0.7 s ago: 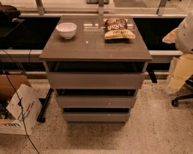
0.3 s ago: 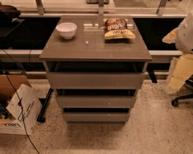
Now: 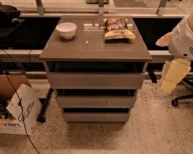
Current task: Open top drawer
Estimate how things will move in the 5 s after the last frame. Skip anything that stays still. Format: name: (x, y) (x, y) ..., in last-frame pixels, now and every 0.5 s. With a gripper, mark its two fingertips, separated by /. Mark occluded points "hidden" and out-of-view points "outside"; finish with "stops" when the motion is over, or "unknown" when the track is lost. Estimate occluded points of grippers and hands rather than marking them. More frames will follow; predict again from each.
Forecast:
robot gripper: (157, 44)/(162, 93) (145, 51)/(148, 98) (136, 57)/(136, 99) (130, 61)/(128, 98) (130, 62)/(126, 99) (127, 65)/(121, 99) (125, 68)/(116, 100) (123, 69)/(115, 98) (122, 69)/(114, 95) (120, 69)/(114, 91) (119, 73)/(115, 88)

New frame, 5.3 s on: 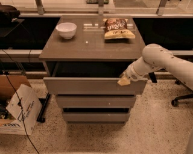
gray top drawer: (95, 80) (95, 80) (95, 80) (95, 80) (95, 80) (95, 82) (95, 87) (95, 87) (95, 87) (95, 87) (95, 90)
robot gripper: (118, 79)/(119, 83) (118, 80)/(118, 84) (119, 76)/(117, 89) (121, 72)/(116, 94) (121, 75)/(117, 95) (121, 82)/(120, 92) (122, 89)/(122, 96) (122, 86)/(121, 97) (126, 79)/(123, 105) (128, 85)/(125, 112) (130, 91)/(127, 116)

